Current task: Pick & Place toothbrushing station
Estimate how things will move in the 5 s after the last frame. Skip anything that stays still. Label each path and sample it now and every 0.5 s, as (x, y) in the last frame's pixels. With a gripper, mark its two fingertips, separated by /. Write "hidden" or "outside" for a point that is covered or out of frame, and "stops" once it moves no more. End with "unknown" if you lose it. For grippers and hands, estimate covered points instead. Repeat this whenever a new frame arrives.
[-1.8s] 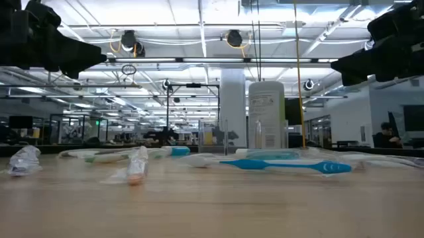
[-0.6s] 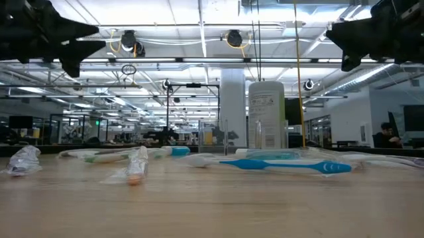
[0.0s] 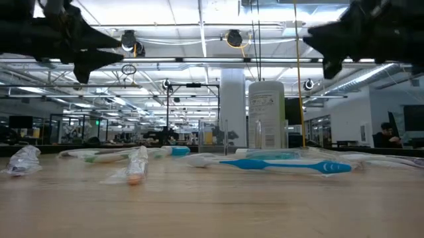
wrapped white and purple toothbrush: (91, 153) (91, 153) (91, 153) (95, 152) (97, 151) (129, 100) (151, 66) (168, 38) (184, 24) (198, 30) (200, 35)
robot's left gripper: (126, 59)/(124, 47) (124, 108)/(129, 105) (109, 142)/(117, 143) (108, 157)/(116, 158) (115, 155)/(116, 155) (147, 101)/(148, 100) (153, 36)/(153, 35) (178, 17)/(178, 16) (208, 15)/(208, 15) (221, 18)/(221, 18) (221, 20)/(221, 17)
robot's right gripper: (307, 28)/(304, 35) (290, 28)/(288, 34) (290, 29)/(287, 35) (290, 29)/(287, 35) (290, 29)/(287, 35) (290, 29)/(287, 35) (285, 32)/(283, 37) (257, 7)/(253, 18) outside/(226, 13) (227, 1)/(226, 9) (227, 6)/(226, 7)

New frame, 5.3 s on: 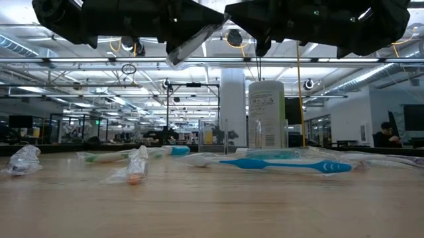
wrapped white and purple toothbrush: (200, 38) (233, 58) (215, 62) (209, 65) (211, 65) (214, 62) (216, 60) (218, 84) (219, 114) (221, 119) (223, 122)
robot's left gripper: (221, 25)/(221, 17) (220, 55)/(223, 45) (219, 60)/(221, 49) (218, 62)/(219, 58) (218, 61)/(219, 59) (216, 61)/(216, 60) (217, 50)/(217, 49) (224, 90)/(224, 90) (219, 109)/(224, 108) (212, 99)/(217, 97) (186, 95)/(189, 94)
robot's right gripper: (226, 11)/(226, 11) (239, 37)/(239, 38) (218, 45)/(218, 45) (215, 43)/(215, 44) (216, 46)/(216, 50) (244, 61)/(244, 68) (259, 74)/(259, 78) stops

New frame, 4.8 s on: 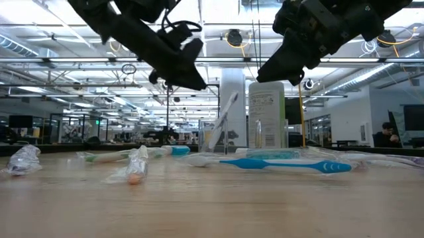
robot's left gripper: (201, 88)/(205, 87) (166, 110)/(169, 111) (149, 101)/(152, 100) (148, 108)/(150, 107) (149, 116)/(149, 115) (162, 108)/(164, 108) (167, 124)/(174, 125) (166, 147)/(174, 149) (168, 147)/(172, 149) (166, 150)/(173, 152) (168, 151)/(173, 152)
robot's right gripper: (259, 73)/(258, 78) (264, 83)/(264, 88) (264, 90)/(263, 94) (249, 71)/(247, 84) (263, 85)/(261, 95) (254, 123)/(255, 126) (252, 121)/(254, 125) stops

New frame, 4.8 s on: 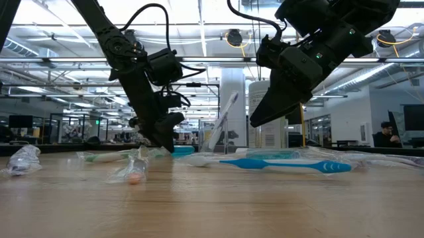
small blue mouthwash bottle: (178, 151) (178, 150) (177, 148) (174, 110) (177, 79) (181, 69) (183, 71) (185, 75) (185, 72) stops
robot's left gripper: (166, 150)/(173, 151) (168, 152)/(172, 153) (163, 147)/(166, 148) (157, 110)/(160, 107) (165, 76)/(168, 66) (159, 77)/(163, 67) (164, 74)/(168, 65) (166, 76)/(170, 66) stops
robot's right gripper: (251, 119)/(253, 124) (251, 120)/(253, 124) (251, 119)/(253, 124) (228, 61)/(222, 61) (199, 19)/(194, 15) (178, 64)/(177, 52) (176, 71)/(174, 59) (178, 74)/(177, 70) (179, 76)/(178, 70) (183, 84)/(181, 72) (182, 81)/(181, 76)

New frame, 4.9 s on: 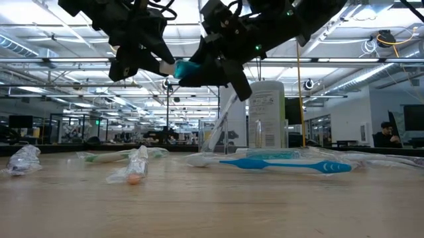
small blue mouthwash bottle: (184, 69) (192, 72) (200, 74) (216, 59) (256, 24) (247, 25) (245, 29) (235, 21) (233, 19) (234, 20) (227, 41)
robot's left gripper: (167, 73)/(172, 63) (168, 75)/(173, 64) (182, 67)/(186, 49) (197, 40)/(196, 28) (211, 25)/(210, 18) (226, 42)/(227, 34) (229, 21)/(229, 10) (230, 13)/(230, 1) (231, 8)/outside (230, 7)/(230, 1) (226, 31)/(228, 27)
robot's right gripper: (182, 81)/(181, 75) (183, 83)/(183, 78) (192, 97)/(192, 94) (212, 68)/(212, 66) (251, 34)/(251, 38) (235, 23)/(234, 28) (234, 30)/(233, 34) (221, 15)/(220, 21) (221, 17)/(220, 22) (221, 20)/(220, 25) (245, 57)/(246, 61)

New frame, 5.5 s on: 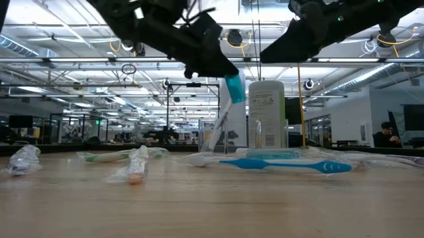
wrapped white and purple toothbrush: (223, 122) (221, 122) (219, 122) (217, 123) (216, 123) (216, 123) (216, 123) (215, 123) (215, 123) (211, 122) (211, 122)
small blue mouthwash bottle: (233, 83) (236, 107) (232, 118) (231, 120) (230, 117) (230, 109) (231, 108) (232, 135) (231, 135) (227, 136) (227, 136)
clear plastic organizer: (243, 138) (242, 138) (240, 138) (237, 138) (237, 138) (237, 138) (236, 138) (235, 138) stops
robot's left gripper: (234, 75)/(238, 72) (239, 103)/(243, 102) (233, 109)/(237, 108) (232, 112)/(235, 111) (231, 113)/(234, 112) (235, 104)/(238, 102) (238, 105)/(241, 103) (235, 126)/(239, 126) (233, 126)/(238, 126) (227, 125)/(236, 126) (230, 122)/(239, 123)

